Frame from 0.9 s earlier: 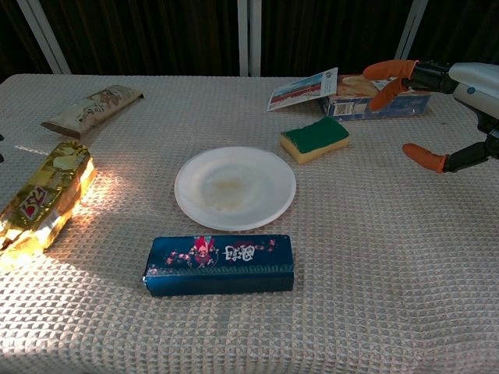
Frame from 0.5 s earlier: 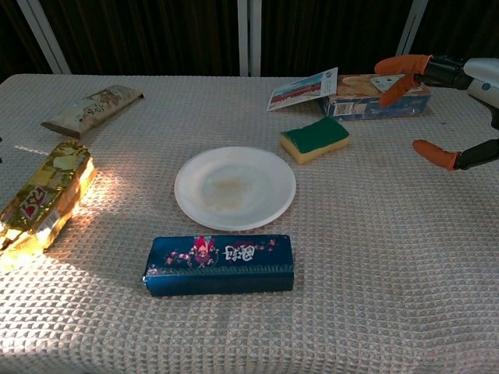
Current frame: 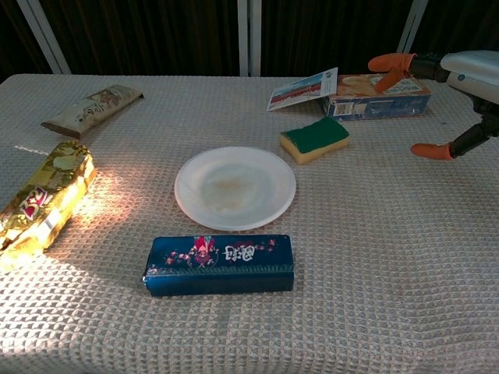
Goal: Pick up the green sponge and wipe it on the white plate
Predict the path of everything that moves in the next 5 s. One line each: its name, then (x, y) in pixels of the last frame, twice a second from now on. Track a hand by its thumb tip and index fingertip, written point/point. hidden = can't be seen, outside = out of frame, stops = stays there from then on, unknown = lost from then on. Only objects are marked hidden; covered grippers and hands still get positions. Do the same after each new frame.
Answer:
green and yellow sponge: (314, 139) (314, 139) (314, 139) (311, 138) (286, 135) (251, 157) (233, 167) (227, 176) (225, 190) (226, 186) (228, 181)
right robot hand: (412, 149)/(377, 90) (358, 144)/(304, 101) (339, 147)/(291, 113) (333, 143)/(299, 123) (306, 133)/(276, 121) (272, 146)/(240, 140) (251, 155)/(220, 150) (244, 163)/(213, 158) (242, 177)/(210, 172) (243, 175)/(211, 169) (244, 171)/(214, 164)

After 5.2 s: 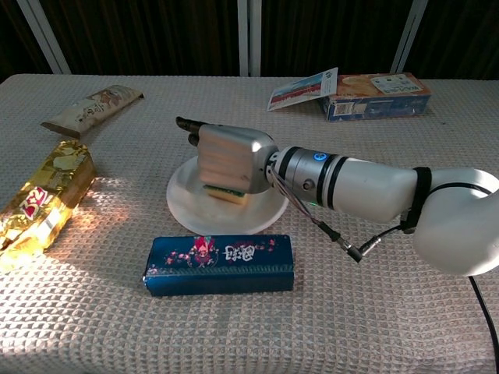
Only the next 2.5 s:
green and yellow sponge: (228, 185) (226, 168) (226, 164) (209, 175) (241, 151) (288, 115)
right robot hand: (244, 175)/(214, 168) (242, 158)/(212, 151) (242, 155)/(211, 148) (225, 165)/(194, 158) (258, 143)/(228, 134) (306, 111)/(278, 98)

